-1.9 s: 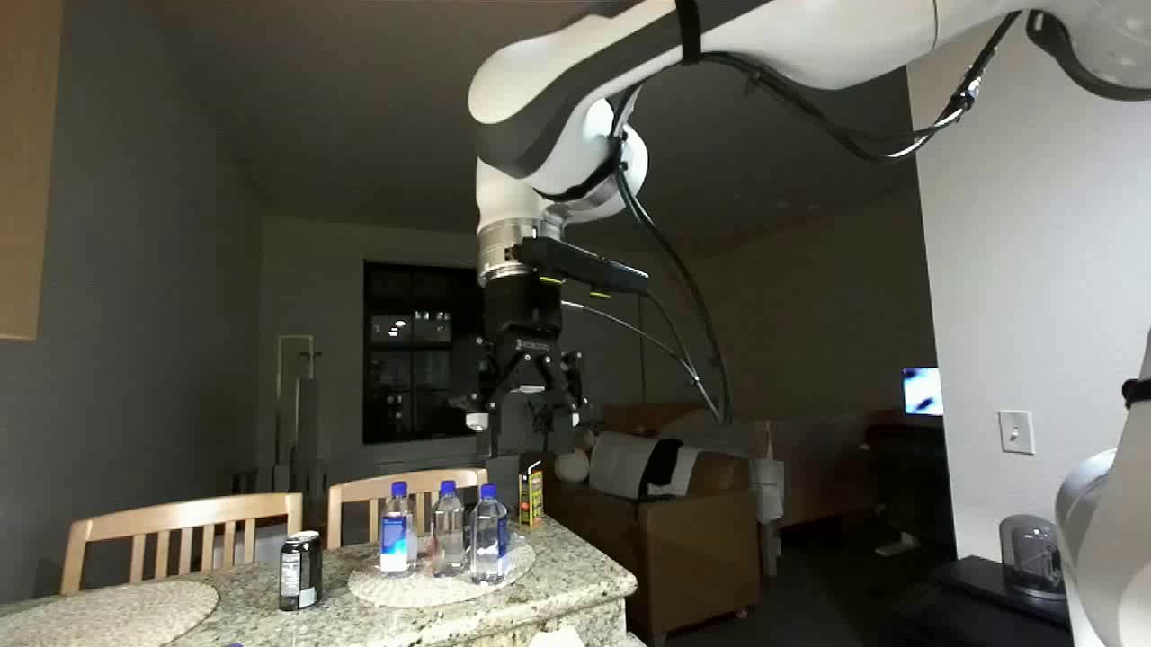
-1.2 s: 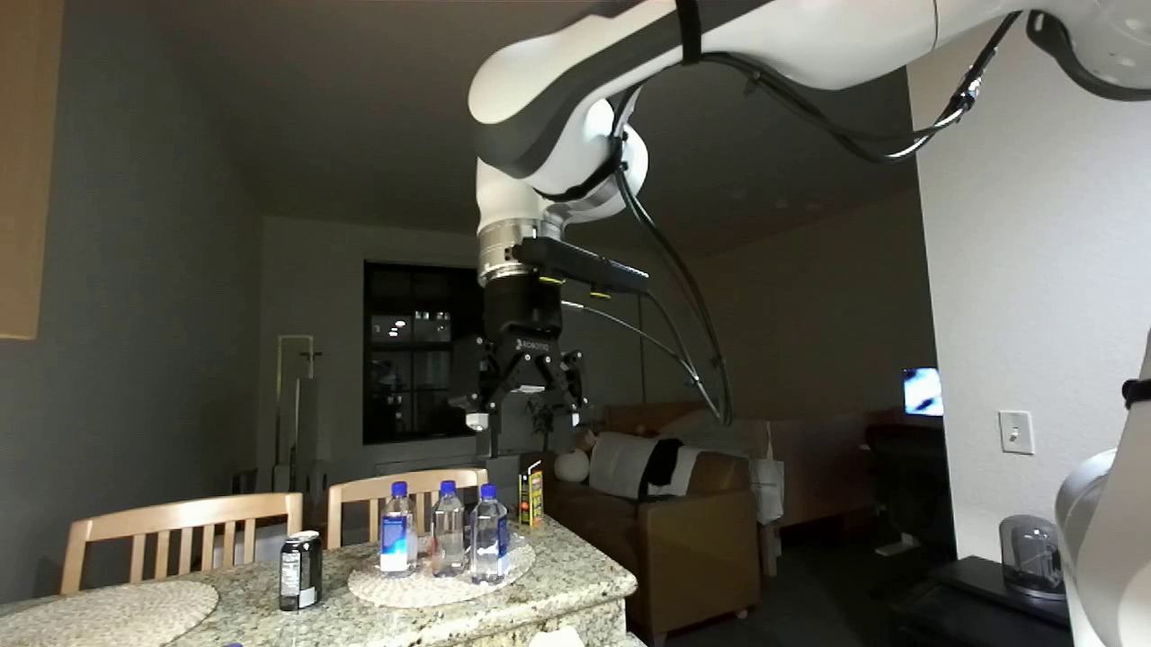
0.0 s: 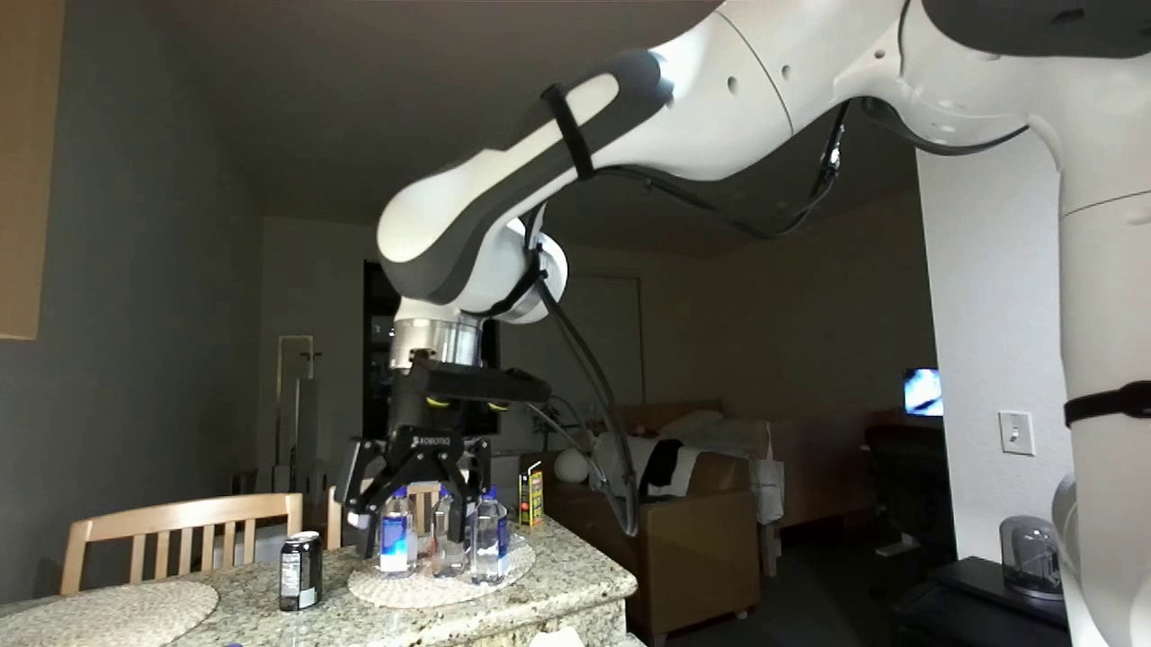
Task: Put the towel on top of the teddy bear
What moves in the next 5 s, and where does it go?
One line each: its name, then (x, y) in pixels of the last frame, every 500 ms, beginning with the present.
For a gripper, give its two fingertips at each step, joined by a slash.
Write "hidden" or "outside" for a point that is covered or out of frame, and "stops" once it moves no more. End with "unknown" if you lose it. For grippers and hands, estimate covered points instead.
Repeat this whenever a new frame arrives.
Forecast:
gripper: (454, 539)/(370, 554) (453, 573)/(369, 598) (417, 575)/(322, 597) outside outside outside outside outside outside outside outside

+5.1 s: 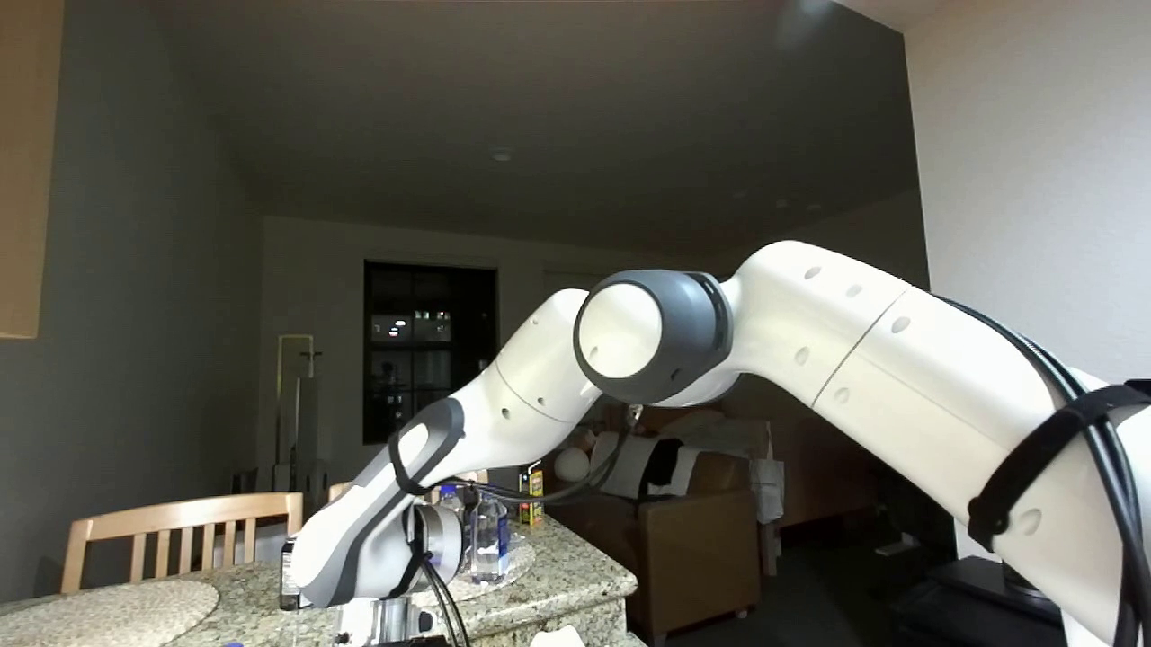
gray towel: hidden hidden hidden hidden hidden hidden hidden (448, 616) (468, 598) (494, 581) (516, 568)
gripper: outside outside outside outside outside outside outside (458, 591)/(449, 596) (479, 554)/(470, 558) (496, 516)/(487, 520) (524, 488)/(516, 491)

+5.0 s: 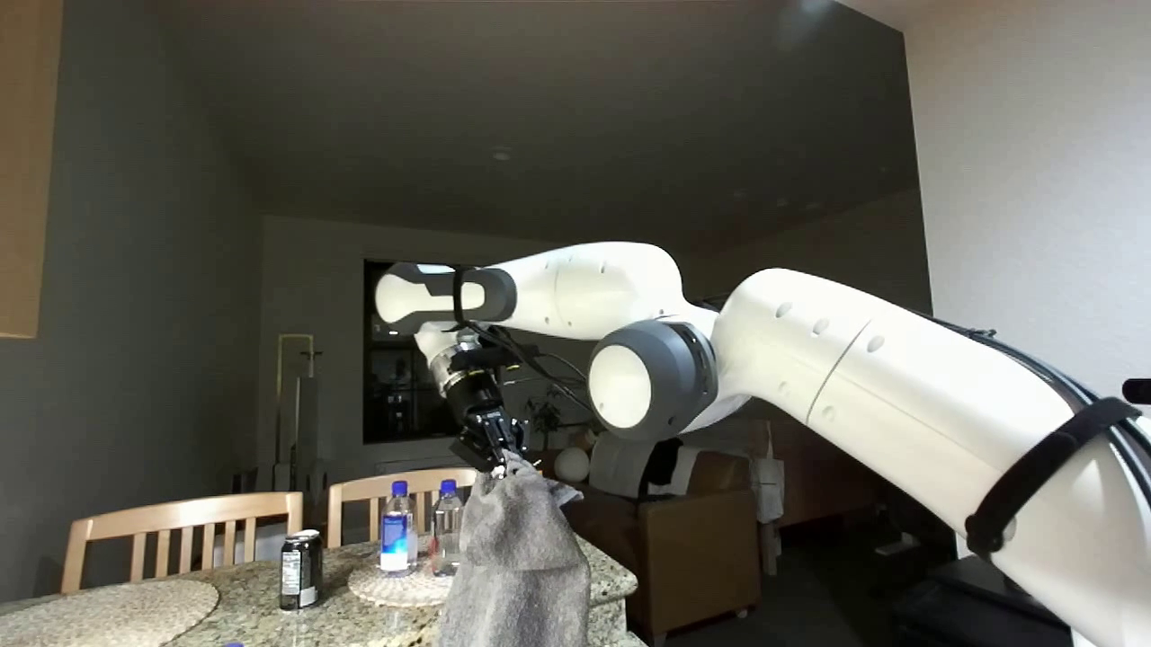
gray towel: (516, 568) (539, 580) (562, 592) (575, 603) (547, 607) (559, 599) (581, 598) (598, 603) (599, 607) (596, 631) (595, 633)
gripper: (524, 488)/(516, 491) (572, 475)/(566, 477) (596, 529)/(591, 531) (576, 564)/(569, 566) (545, 571)/(537, 573) (553, 555)/(546, 557) (596, 549)/(589, 553) (619, 562)/(612, 565) (629, 562)/(616, 570) (624, 556)/(591, 577) (612, 552)/(573, 576)

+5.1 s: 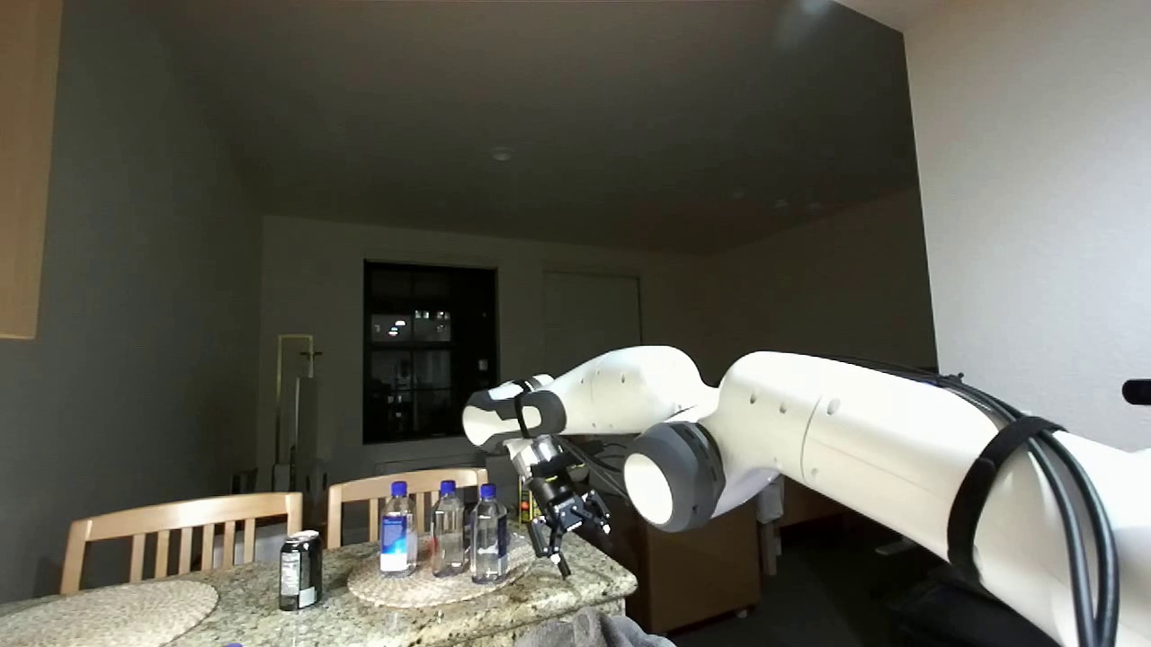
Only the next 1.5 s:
gripper: (610, 549)/(571, 574) (581, 517)/(541, 537) (513, 486)/(469, 495) (465, 465)/(415, 472)

